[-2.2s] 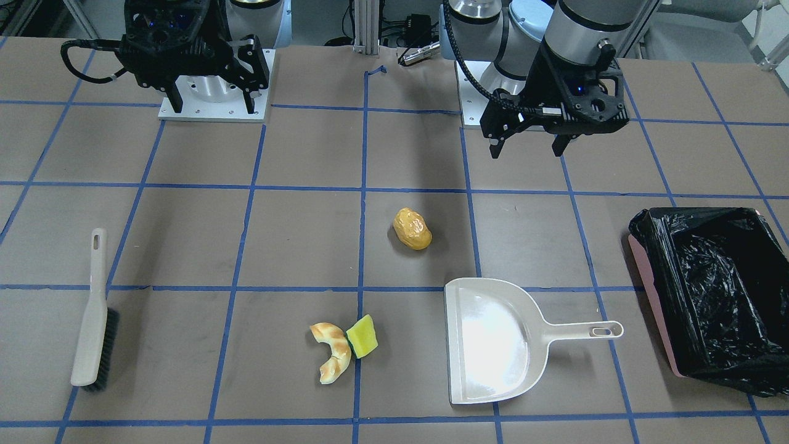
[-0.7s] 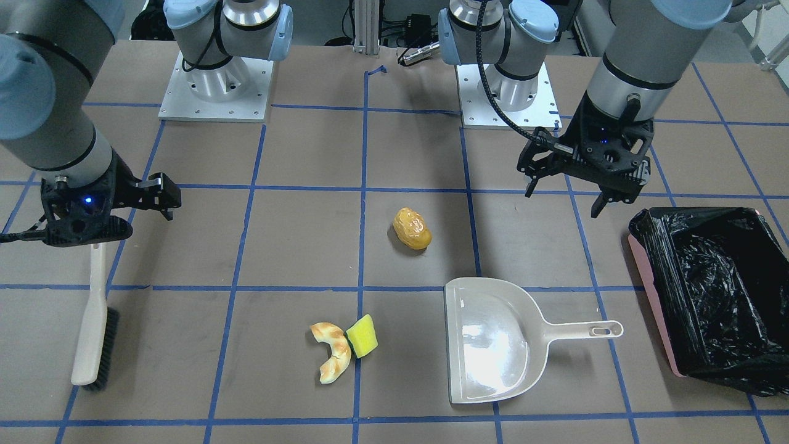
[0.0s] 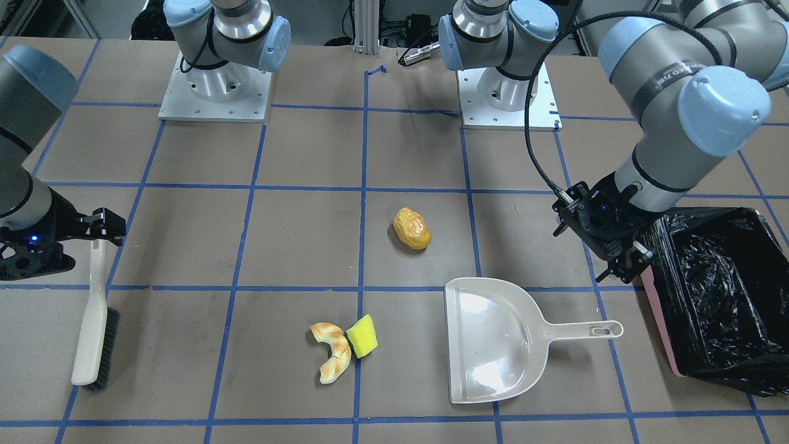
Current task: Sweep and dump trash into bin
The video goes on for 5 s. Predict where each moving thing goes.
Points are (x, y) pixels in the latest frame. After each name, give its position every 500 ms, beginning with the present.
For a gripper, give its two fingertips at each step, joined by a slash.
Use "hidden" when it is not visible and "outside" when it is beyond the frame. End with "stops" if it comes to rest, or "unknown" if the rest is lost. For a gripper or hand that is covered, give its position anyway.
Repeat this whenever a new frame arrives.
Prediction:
white hand brush: (94, 317) (94, 317) (94, 317) (104, 316) (125, 313) (157, 310) (223, 307) (288, 304) (358, 302) (447, 300) (433, 316)
curved croissant: (333, 352) (333, 352) (333, 352) (333, 352) (333, 352) (334, 352) (339, 356) (345, 360) (359, 365) (411, 377) (421, 380)
yellow-green sponge: (362, 335) (362, 335) (362, 335) (362, 335) (362, 335) (363, 335) (368, 334) (372, 334) (390, 333) (472, 333) (477, 333)
robot's left gripper: (596, 276)/(557, 235) (586, 334)/(566, 286) (588, 352)/(571, 303) (578, 355)/(563, 308) (574, 355)/(559, 309) (564, 342)/(558, 322) (561, 333)/(560, 329) (561, 333)/(560, 329) (560, 333)/(559, 329) (549, 333)/(547, 329) (546, 333)/(545, 329)
robot's right gripper: (121, 242)/(66, 251) (118, 249)/(70, 257) (119, 248)/(80, 254) (108, 251)/(93, 253) (111, 249)/(96, 251) (178, 233)/(163, 233) (267, 223)/(254, 221) (329, 227)/(316, 225) (380, 238)/(368, 237) (442, 235)/(429, 237) (451, 216)/(438, 217)

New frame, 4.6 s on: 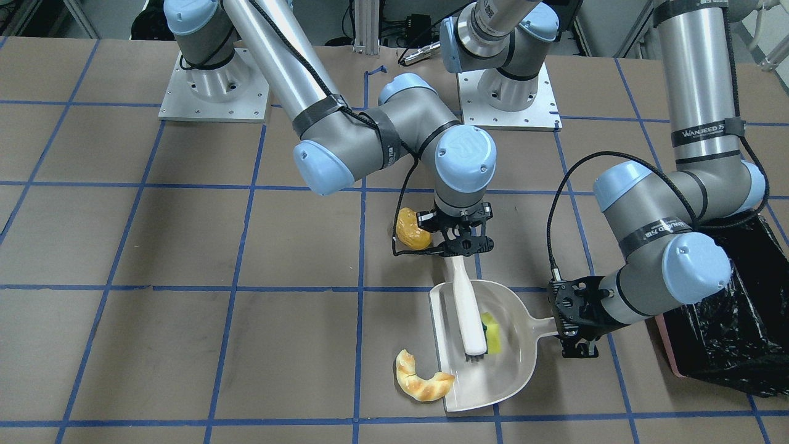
white hand brush: (466, 300) (424, 321) (382, 342) (387, 341) (406, 334) (426, 327) (397, 283) (348, 223) (352, 202) (375, 196) (398, 193)
white dustpan: (496, 342) (494, 341) (493, 339) (493, 339) (493, 339) (493, 339) (494, 314) (496, 279) (499, 262) (502, 251) (504, 243)
curved croissant: (422, 380) (421, 380) (421, 380) (432, 375) (448, 369) (464, 363) (469, 336) (470, 300) (473, 283) (477, 271) (482, 263)
yellow-green sponge: (489, 333) (474, 334) (459, 334) (461, 333) (469, 332) (477, 331) (481, 308) (484, 275) (487, 258) (491, 247) (496, 237)
robot's left gripper: (547, 333)/(546, 329) (546, 333)/(545, 329) (545, 333)/(544, 329) (544, 331)/(543, 327) (544, 331)/(543, 327) (544, 331)/(543, 326) (553, 324)/(552, 320) (549, 283)/(549, 279) (551, 245)/(550, 241) (555, 239)/(554, 235) (553, 238)/(553, 234)
robot's right gripper: (453, 231)/(441, 232) (437, 215)/(424, 217) (366, 251)/(352, 253) (361, 280)/(348, 283) (391, 267)/(378, 270) (423, 249)/(410, 251) (400, 224)/(386, 225) (366, 157)/(353, 154) (380, 133)/(369, 129) (413, 136)/(402, 132) (438, 158)/(427, 155)

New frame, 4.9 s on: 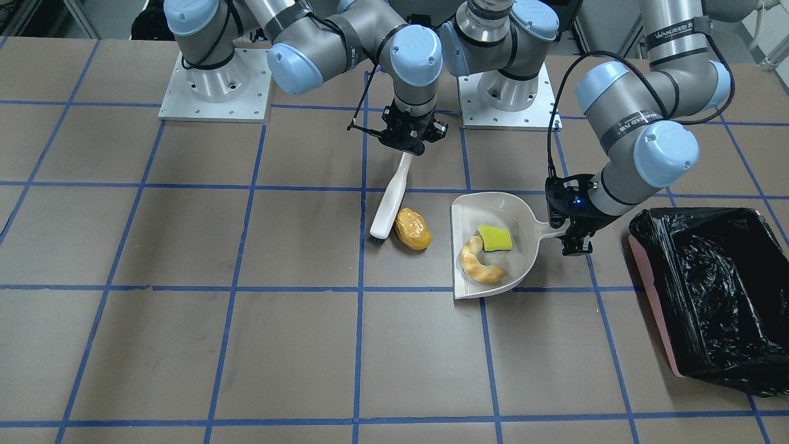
white hand brush: (392, 191) (419, 199) (445, 206) (459, 214) (423, 223) (350, 257) (250, 307) (198, 313) (146, 319) (97, 324) (94, 324)
white dustpan: (504, 243) (504, 243) (504, 244) (504, 245) (504, 247) (508, 248) (526, 248) (605, 243) (684, 237) (758, 232) (766, 228)
orange-brown potato: (412, 228) (439, 228) (467, 228) (486, 228) (478, 227) (477, 227) (493, 228) (572, 225) (650, 222) (723, 220) (709, 231)
curved croissant: (480, 263) (489, 262) (498, 262) (505, 262) (505, 264) (511, 267) (531, 268) (617, 259) (702, 251) (780, 244) (757, 253)
yellow-green sponge: (494, 238) (500, 235) (506, 232) (509, 230) (501, 233) (501, 235) (518, 235) (602, 230) (685, 225) (762, 221) (739, 226)
robot's left gripper: (553, 238)/(553, 234) (553, 238)/(552, 234) (554, 240)/(554, 236) (554, 242)/(553, 238) (552, 244)/(552, 240) (549, 243)/(548, 239) (573, 242)/(571, 238) (664, 230)/(661, 226) (762, 206)/(759, 203) outside outside
robot's right gripper: (430, 152)/(419, 149) (469, 165)/(458, 164) (487, 163)/(475, 163) (460, 152)/(449, 152) (438, 151)/(426, 150) (369, 185)/(356, 183) (251, 226)/(236, 224) (168, 246)/(154, 245) (135, 254)/(120, 253) (118, 256)/(103, 256) (111, 255)/(96, 255)

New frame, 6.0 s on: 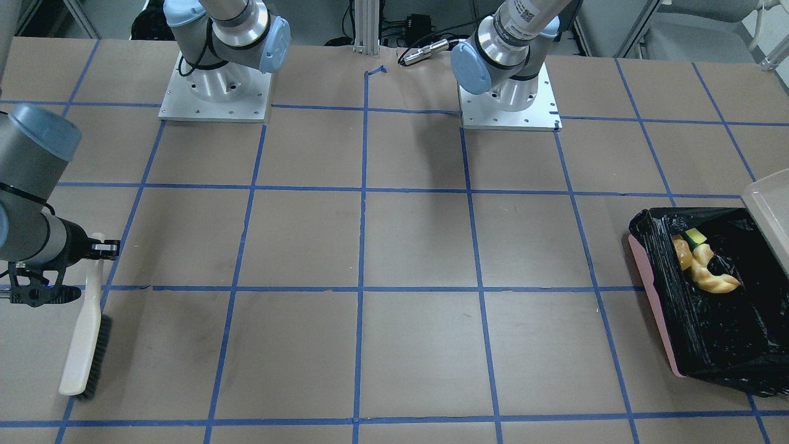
white dustpan: (784, 220) (761, 260) (709, 273) (654, 281) (602, 290) (558, 301) (529, 311) (519, 320) (510, 329) stops
robot's left gripper: outside outside outside (758, 259)/(754, 254) (661, 280)/(659, 275) (606, 299)/(605, 295) (577, 325)/(576, 320) (576, 329)/(576, 325) (576, 332)/(575, 323) (594, 343)/(586, 301) (616, 313)/(601, 261)
robot's right gripper: (114, 255)/(97, 255) (123, 256)/(83, 255) (106, 245)/(52, 243) (91, 191)/(22, 187) (178, 151)/(107, 141) (222, 130)/(154, 122) (221, 139)/(153, 132) stops

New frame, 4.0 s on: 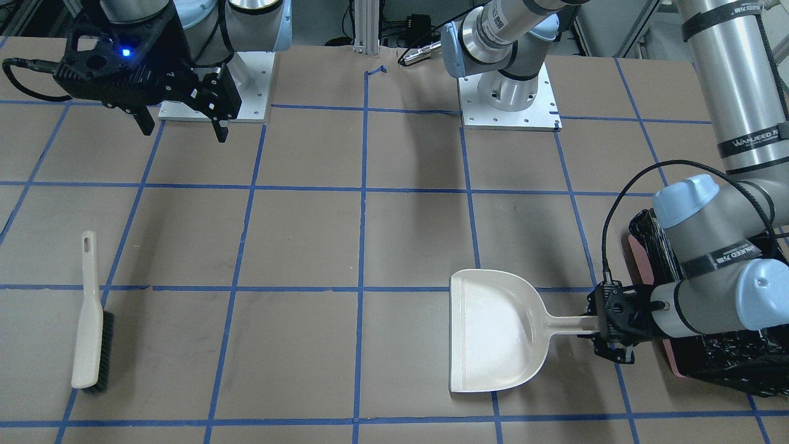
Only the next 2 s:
robot's left gripper: (577, 333)/(576, 322) (595, 343)/(587, 300) (617, 307)/(601, 254) (602, 233)/(566, 183) (554, 186)/(498, 155)

